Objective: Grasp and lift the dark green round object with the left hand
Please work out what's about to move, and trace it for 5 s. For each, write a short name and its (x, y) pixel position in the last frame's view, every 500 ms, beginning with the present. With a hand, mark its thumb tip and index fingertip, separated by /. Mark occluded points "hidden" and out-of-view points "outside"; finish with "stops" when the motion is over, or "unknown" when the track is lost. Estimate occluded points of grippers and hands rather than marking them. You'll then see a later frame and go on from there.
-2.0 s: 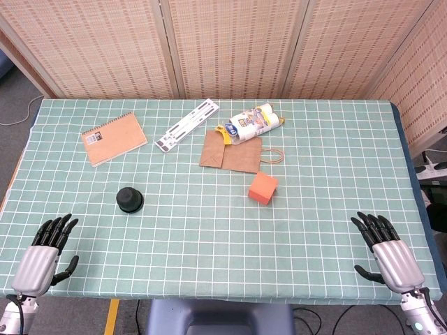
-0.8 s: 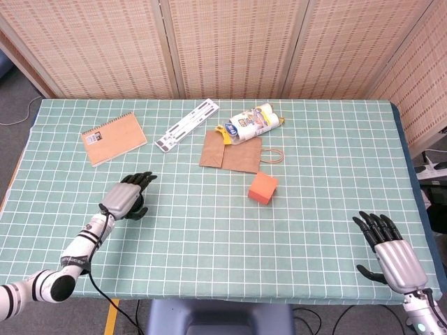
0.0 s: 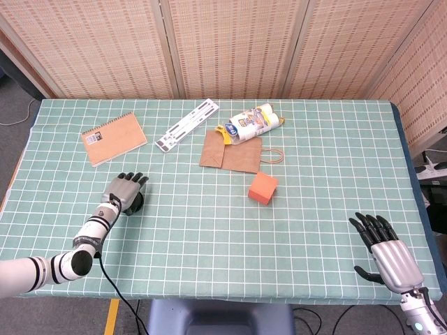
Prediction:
dark green dice cup lid: (128, 198) (128, 198) (127, 198) (126, 200) (124, 200) (124, 200) (125, 198) (143, 195) (141, 178) (123, 182) (129, 193)
dark round dice cup base: (131, 201) (131, 201) (130, 201) (129, 202) (127, 203) (127, 203) (128, 201) (147, 198) (151, 179) (126, 184) (132, 195)
left robot hand: (130, 214)/(148, 178) (127, 218)/(145, 184) (126, 219)/(142, 190) (126, 220)/(141, 192) (124, 221)/(138, 193) (124, 221)/(139, 193) (124, 219)/(139, 190) (142, 214)/(156, 185) (145, 187)/(150, 163) (123, 202)/(137, 172) (127, 212)/(142, 184)

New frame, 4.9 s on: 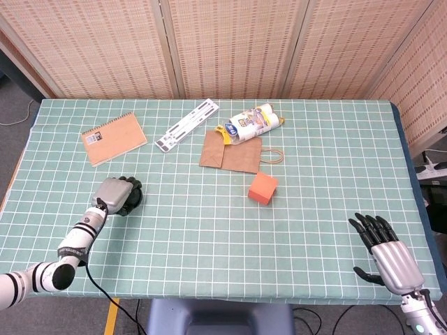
dark green dice cup lid: (127, 193) (138, 190) (128, 192) (122, 198) (122, 200) (122, 200) (123, 200) (123, 199) (125, 198) (125, 195) (111, 194)
dark round dice cup base: (130, 196) (142, 193) (132, 194) (125, 201) (124, 202) (125, 202) (125, 202) (126, 202) (128, 201) stops
left robot hand: (125, 214)/(140, 185) (135, 207)/(150, 180) (126, 211)/(141, 183) (120, 218)/(136, 189) (121, 221)/(140, 184) (121, 218)/(140, 182) (115, 213)/(127, 185) (115, 209)/(125, 186) (117, 208)/(127, 185) (116, 204)/(126, 181) (103, 204)/(110, 180)

